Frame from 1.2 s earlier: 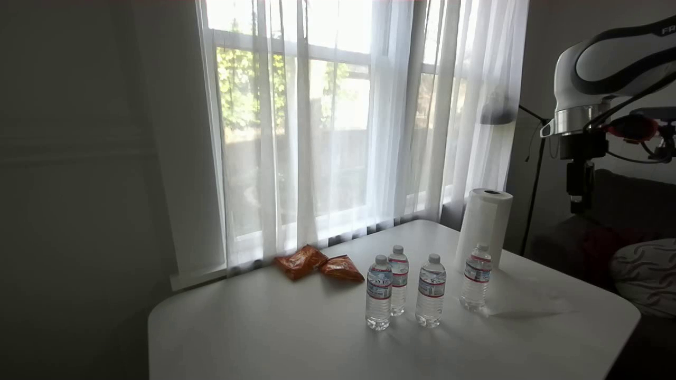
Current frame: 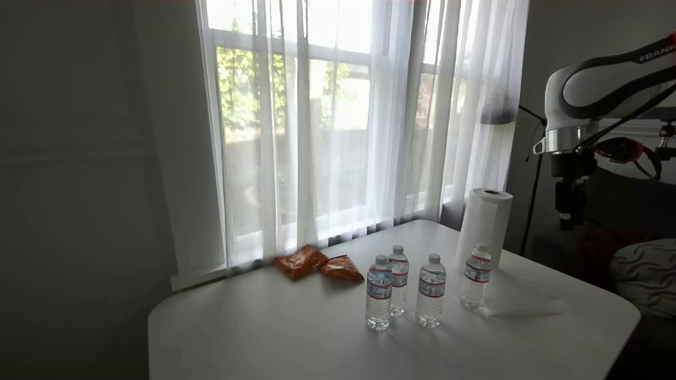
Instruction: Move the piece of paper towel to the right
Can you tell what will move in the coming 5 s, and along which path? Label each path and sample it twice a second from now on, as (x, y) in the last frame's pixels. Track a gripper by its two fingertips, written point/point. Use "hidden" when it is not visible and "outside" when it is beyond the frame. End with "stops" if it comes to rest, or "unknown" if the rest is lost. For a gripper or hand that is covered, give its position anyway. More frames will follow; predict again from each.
white paper towel sheet: (524, 296) (524, 296) (524, 296) (524, 296) (524, 296) (524, 296) (524, 296) (523, 295) (528, 294) (544, 297) (567, 296)
gripper: (578, 224)/(568, 230) (580, 234)/(564, 243) (566, 259)/(543, 269) (568, 261)/(544, 271) (544, 254)/(519, 261) (537, 266)/(512, 271) (524, 279)/(498, 282) (512, 289)/(492, 289) (506, 290)/(500, 290) (524, 295)/(524, 295) (549, 296)/(549, 296)

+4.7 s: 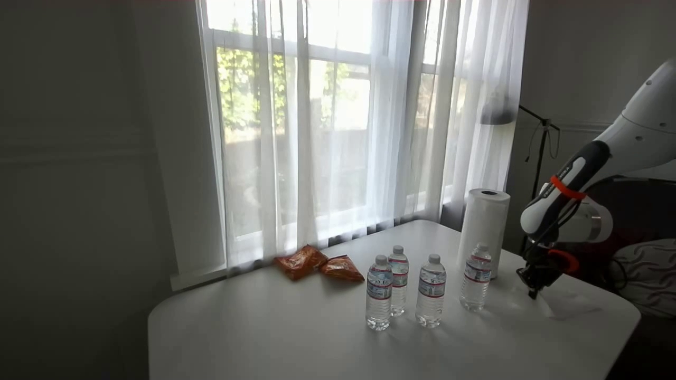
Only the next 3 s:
white paper towel sheet: (556, 299) (577, 294) (567, 286) (574, 291) stops
gripper: (533, 297)/(533, 297) (563, 291)/(563, 291) (560, 276)/(558, 276) (566, 269)/(549, 272) (569, 263)/(542, 269) (599, 232)/(571, 237) (618, 207)/(588, 212)

